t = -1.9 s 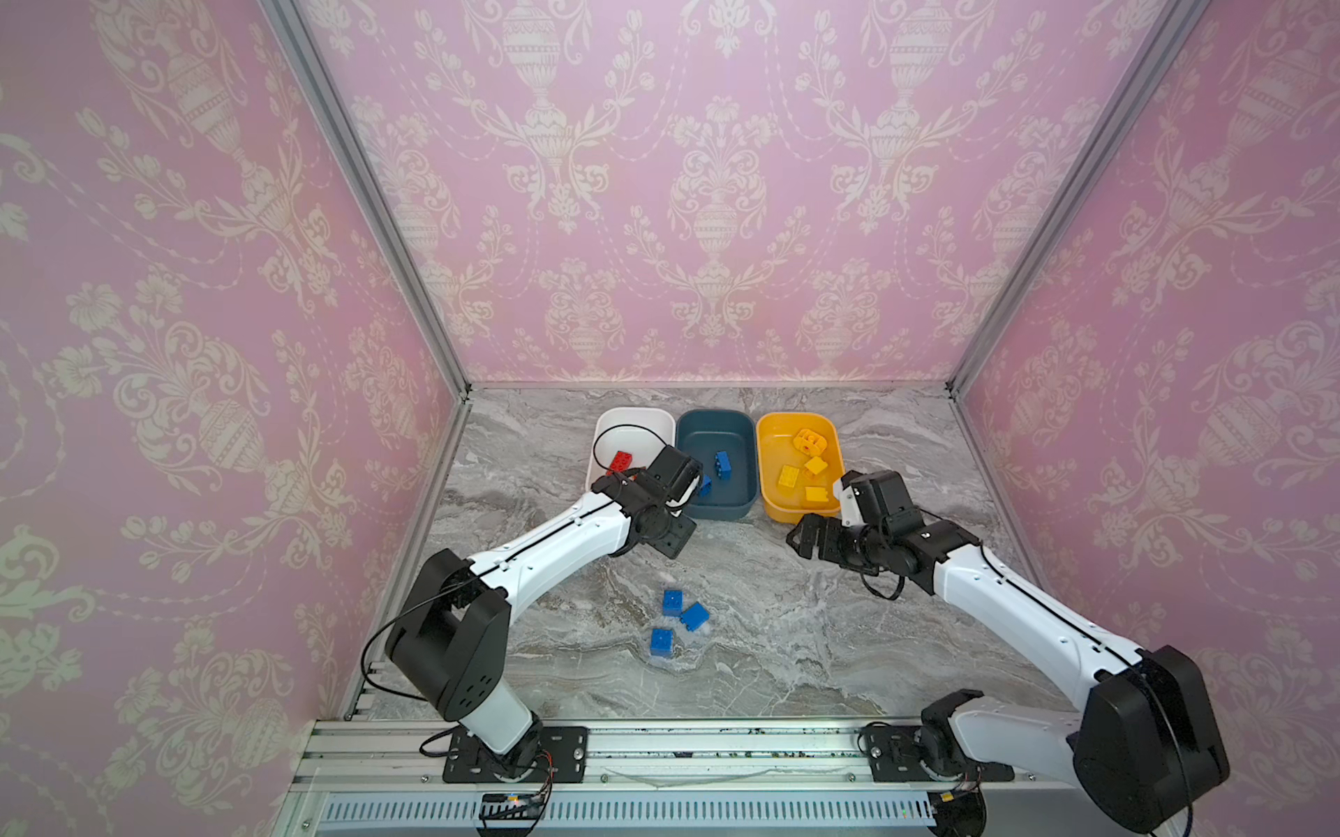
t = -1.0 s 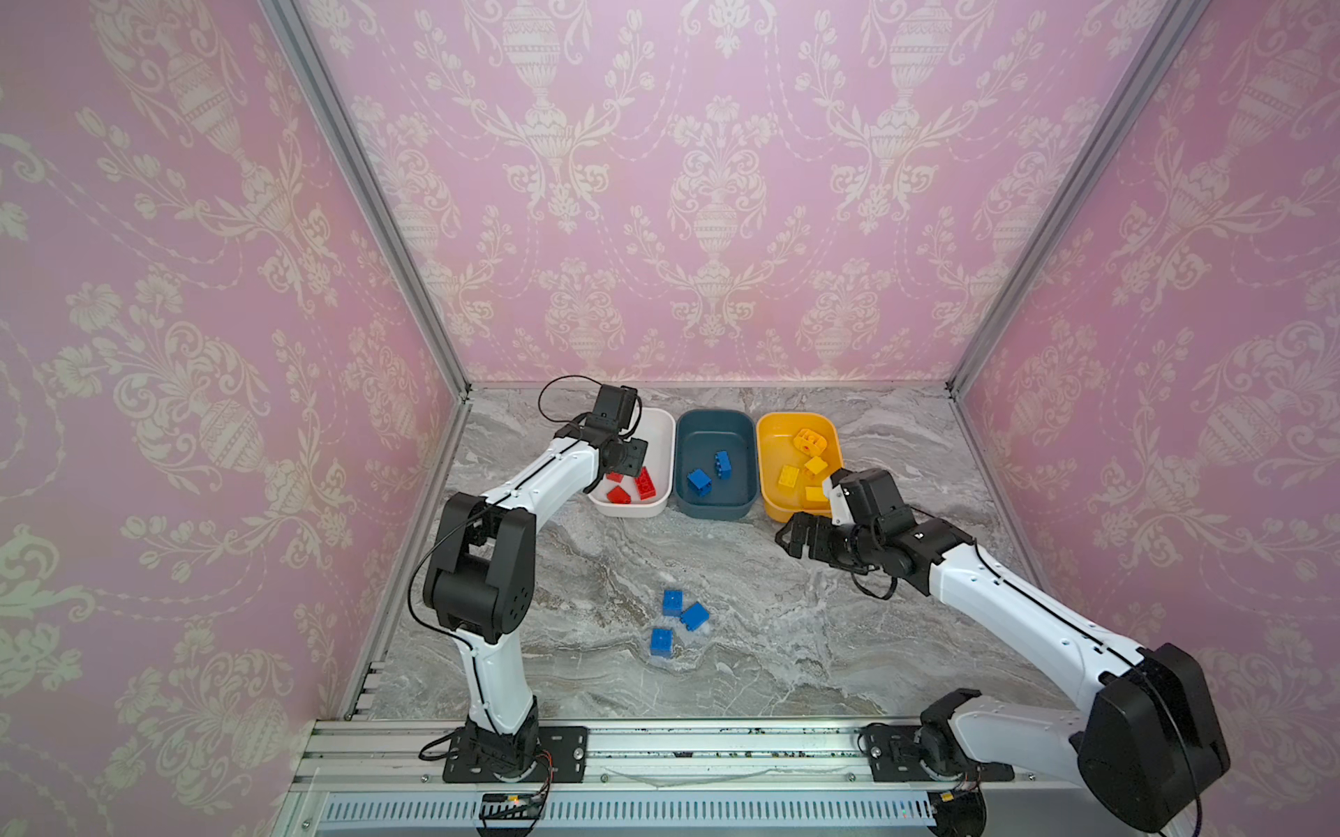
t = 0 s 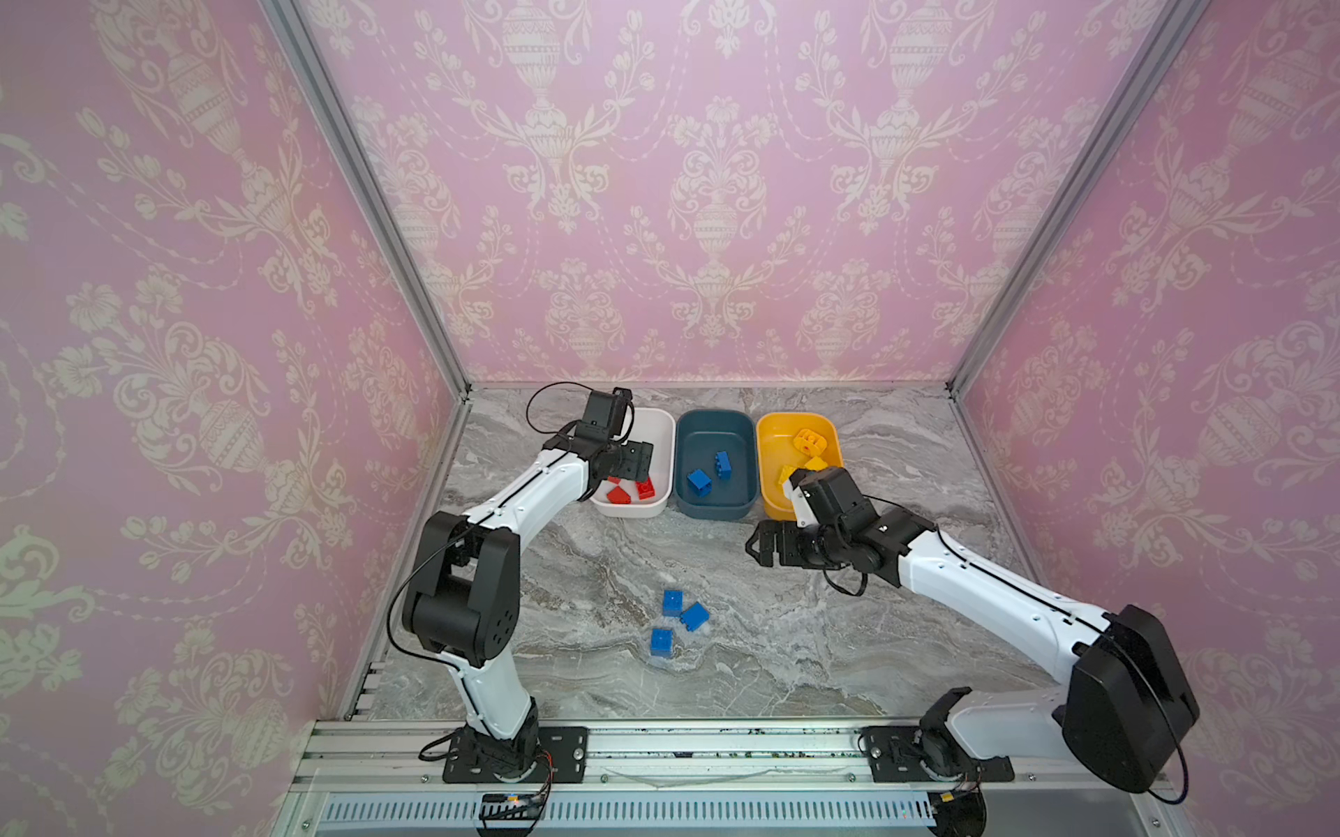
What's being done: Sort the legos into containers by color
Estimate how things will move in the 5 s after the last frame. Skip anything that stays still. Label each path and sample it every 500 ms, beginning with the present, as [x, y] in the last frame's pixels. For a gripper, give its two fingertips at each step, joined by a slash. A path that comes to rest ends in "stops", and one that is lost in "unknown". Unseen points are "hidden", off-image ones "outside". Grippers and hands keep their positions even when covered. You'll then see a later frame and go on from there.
square blue lego brick: [695, 615] [695, 615] hidden hidden hidden hidden hidden hidden [727, 488] [727, 488] hidden
robot's left gripper: [600, 451]/[644, 459] [576, 486]/[624, 482] [562, 513]/[607, 500] [560, 513]/[605, 499] [559, 513]/[603, 499] [562, 513]/[606, 499] [566, 519]/[609, 505] [568, 525]/[611, 510] [569, 525]/[612, 511] [583, 535]/[627, 524] [611, 569]/[653, 566]
robot's right gripper: [747, 548]/[793, 551] [689, 601]/[734, 576] [675, 626]/[709, 596] [682, 626]/[704, 605] [685, 623]/[701, 607] [692, 579]/[711, 565] [706, 483]/[726, 476] [713, 473]/[732, 468] [709, 474]/[739, 466] [711, 477]/[748, 469] [719, 507]/[766, 502]

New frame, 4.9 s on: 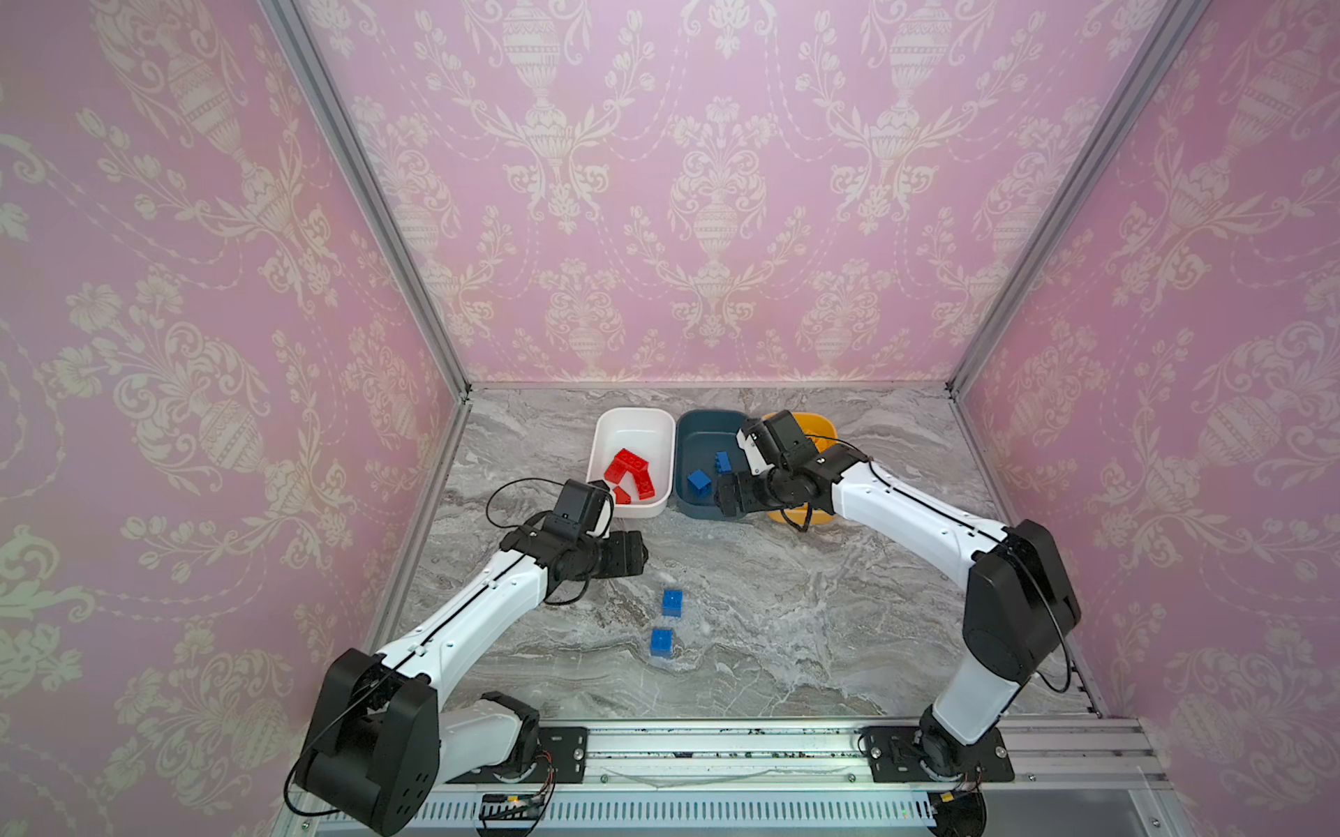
square blue lego brick: [672, 601] [672, 601] [672, 601] hidden hidden hidden hidden hidden [699, 444] stops
robot's left gripper: [605, 561]/[647, 557] [635, 590]/[676, 594] [653, 593]/[690, 601] [663, 602]/[680, 607] [671, 556]/[689, 562] [690, 451]/[706, 456] [685, 443]/[713, 452] [683, 441]/[718, 453] [668, 459]/[707, 468] [666, 506]/[712, 517] [655, 584]/[703, 595]
robot's right gripper: [716, 500]/[763, 493] [731, 522]/[778, 518] [744, 525]/[791, 524] [751, 522]/[798, 522] [752, 526]/[800, 527] [755, 521]/[802, 523] [754, 521]/[801, 524] [753, 521]/[800, 524] [755, 523]/[801, 527] [758, 532]/[803, 537] [760, 537]/[805, 543]

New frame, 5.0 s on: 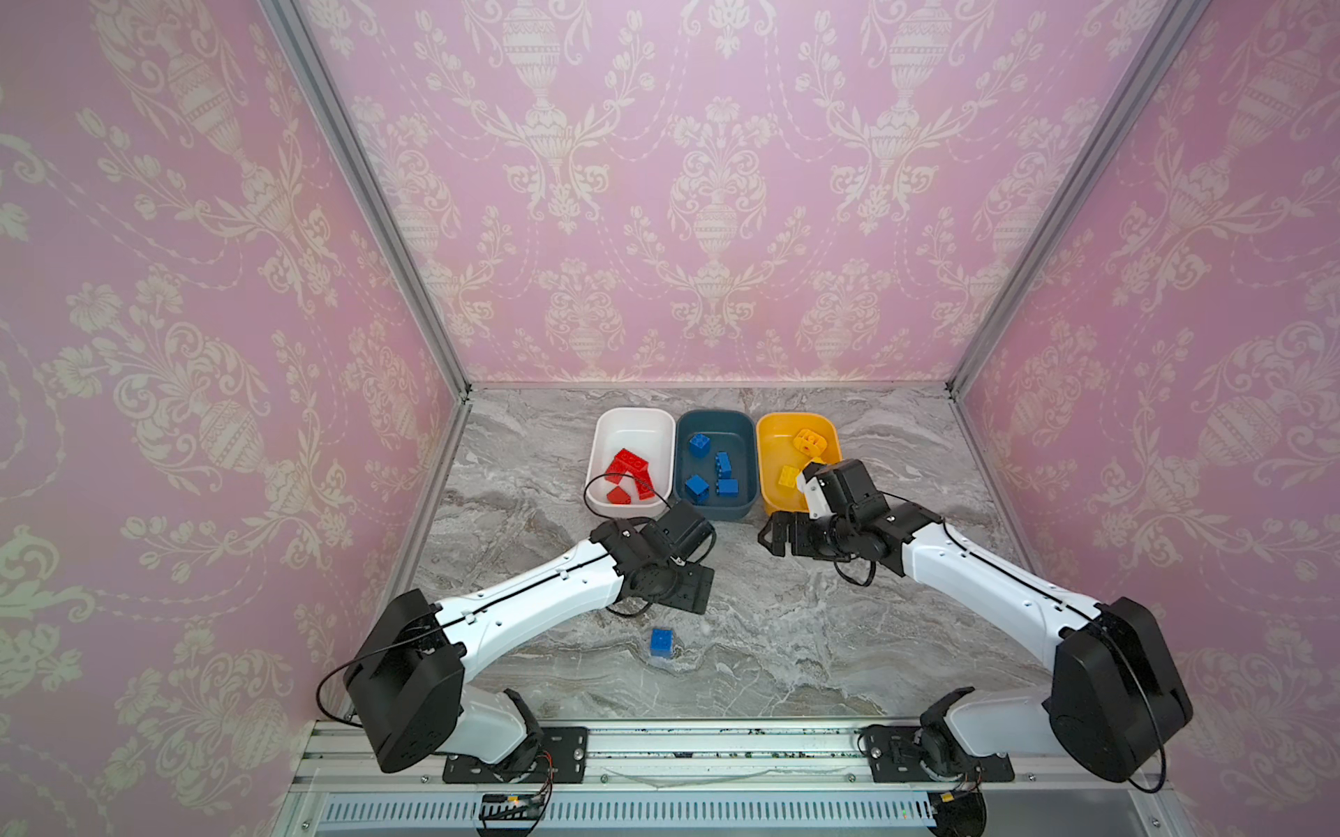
square blue lego brick: [662, 640] [662, 640] [662, 640] hidden hidden hidden [710, 469] stops
robot's left gripper: [655, 584]/[703, 595] [648, 631]/[687, 638] [652, 639]/[680, 644] [658, 634]/[676, 637] [677, 501]/[694, 504] [699, 454]/[715, 459] [689, 451]/[725, 463] [656, 453]/[703, 466] [564, 483]/[618, 486] [521, 494]/[574, 493] [504, 514]/[556, 507]
robot's right gripper: [760, 537]/[805, 543] [762, 539]/[807, 544] [763, 538]/[809, 544] [766, 539]/[811, 546] [766, 539]/[811, 546] [767, 538]/[811, 546] [766, 536]/[811, 544] [778, 523]/[824, 529] [818, 495]/[870, 497] [858, 489]/[912, 493] [852, 492]/[904, 492]

